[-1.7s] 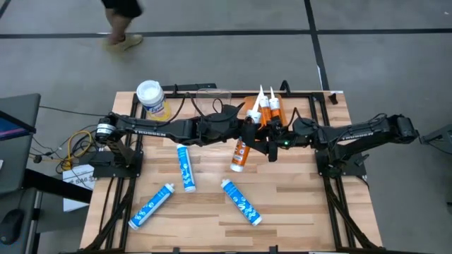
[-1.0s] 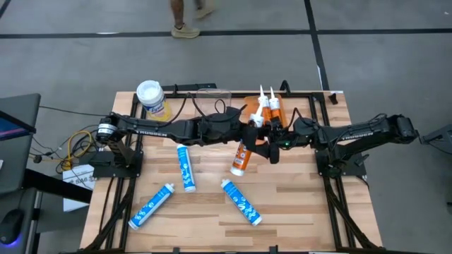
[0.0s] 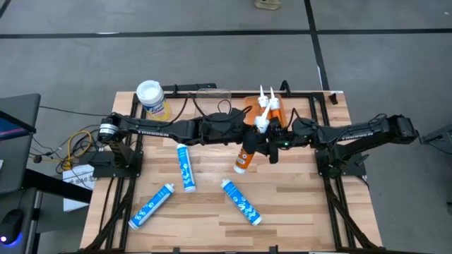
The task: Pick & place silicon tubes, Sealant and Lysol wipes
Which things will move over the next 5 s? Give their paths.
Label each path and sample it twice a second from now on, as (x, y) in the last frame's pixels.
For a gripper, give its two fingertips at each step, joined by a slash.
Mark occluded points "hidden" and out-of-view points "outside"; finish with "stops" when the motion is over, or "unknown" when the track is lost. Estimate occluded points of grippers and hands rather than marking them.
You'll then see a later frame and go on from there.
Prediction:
orange sealant tube: (254, 139) (257, 132) (264, 115) (261, 108) (259, 113) (258, 115) (258, 116) (260, 117) (259, 121) stops
robot's left gripper: (261, 128)/(267, 134) (251, 115)/(259, 122) (219, 119)/(231, 124) (215, 126)/(227, 131) (215, 130)/(227, 134) (215, 132)/(228, 136) (216, 135)/(228, 139) (216, 135)/(228, 140) (216, 135)/(228, 140) (211, 142)/(222, 148) (186, 158)/(199, 161)
robot's right gripper: (246, 145)/(245, 139) (247, 140)/(247, 134) (257, 120)/(261, 116) (253, 112)/(259, 109) (253, 118)/(259, 115) (252, 120)/(260, 115) (253, 120)/(261, 115) (256, 121)/(264, 115) (256, 120)/(264, 114) (261, 118)/(269, 111) (277, 121)/(284, 113)

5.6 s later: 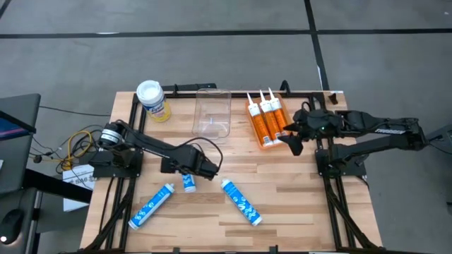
blue silicone tube: (186, 167) (188, 167) (187, 166) (193, 138) (199, 109) (204, 108) (209, 114) (216, 118) stops
robot's left gripper: (176, 168)/(190, 168) (184, 176)/(196, 175) (185, 174)/(193, 174) (189, 171)/(198, 169) (201, 122)/(209, 120) (208, 108)/(216, 107) (209, 121)/(217, 121) (209, 122)/(222, 123) (192, 135)/(205, 144) (158, 176)/(172, 186) (151, 195)/(164, 204)

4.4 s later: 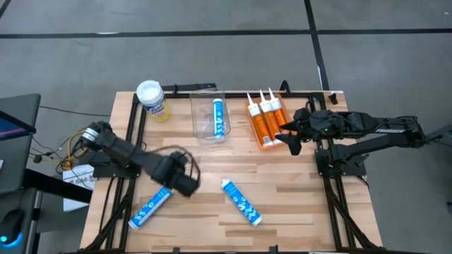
blue silicone tube: (151, 206) (151, 207) (150, 208) (174, 184) (204, 154) (211, 119) (209, 112) (210, 115) (213, 122) stops
robot's left gripper: (165, 170)/(179, 180) (152, 194)/(165, 203) (150, 200)/(163, 207) (174, 195)/(182, 197) (209, 159)/(217, 161) (209, 110)/(217, 109) (201, 95)/(209, 92) (207, 110)/(216, 108) (209, 118)/(219, 116) (206, 105)/(217, 106) (190, 131)/(201, 136)
robot's right gripper: (275, 137)/(280, 128) (275, 137)/(280, 128) (275, 137)/(279, 128) (274, 136)/(278, 127) (274, 136)/(278, 127) (274, 136)/(278, 127) (274, 136)/(278, 127) (274, 136)/(278, 127) (274, 136)/(278, 128) (267, 167)/(265, 155) (247, 196)/(246, 183)

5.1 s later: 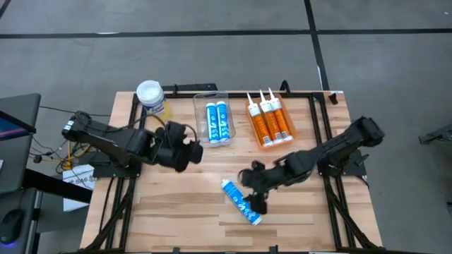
blue silicone tube: (241, 202) (241, 202) (240, 202) (239, 199) (234, 174) (233, 145) (236, 114) (231, 109) (226, 106) (214, 108) (210, 107)
robot's left gripper: (189, 135)/(200, 140) (186, 148)/(197, 155) (186, 149)/(197, 156) (185, 149)/(196, 156) (188, 150)/(198, 157) (203, 140)/(213, 147) (222, 112)/(231, 116) (230, 100)/(235, 102) (232, 98)/(236, 99) (213, 102)/(220, 101) (206, 98)/(213, 97)
robot's right gripper: (244, 199)/(245, 186) (248, 209)/(253, 198) (245, 214)/(251, 203) (248, 214)/(253, 204) (239, 196)/(244, 187) (235, 160)/(240, 152) (241, 128)/(245, 121) (233, 122)/(237, 115) (227, 127)/(231, 121) (233, 127)/(239, 119) (238, 130)/(244, 120)

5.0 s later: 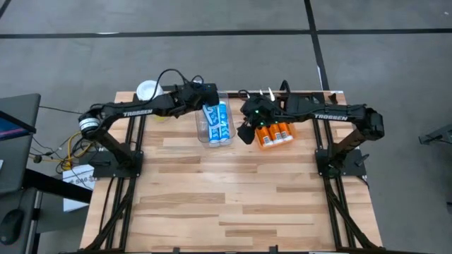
blue silicone tube: (210, 107) (209, 108) (207, 113) (207, 117) stops
robot's left gripper: (206, 98)/(213, 97) (207, 100)/(215, 99) (205, 107)/(213, 106) (204, 116)/(212, 114) (207, 110)/(218, 108) (195, 96)/(207, 100) (195, 117)/(205, 121) (190, 139)/(196, 144) (175, 131)/(179, 138) (174, 137)/(177, 143) (168, 132)/(171, 137)
robot's right gripper: (238, 130)/(244, 120) (242, 126)/(246, 114) (255, 122)/(258, 109) (263, 121)/(266, 109) (262, 122)/(266, 109) (272, 111)/(278, 99) (290, 130)/(292, 118) (296, 142)/(296, 131) (301, 153)/(295, 140) (289, 164)/(281, 152) (300, 155)/(293, 143)

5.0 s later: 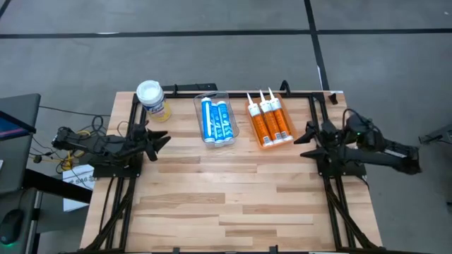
robot's right gripper: (300, 155)/(293, 143) (285, 154)/(282, 144) (291, 154)/(286, 143) (291, 155)/(287, 144) (287, 153)/(284, 142) (283, 154)/(281, 143) stops

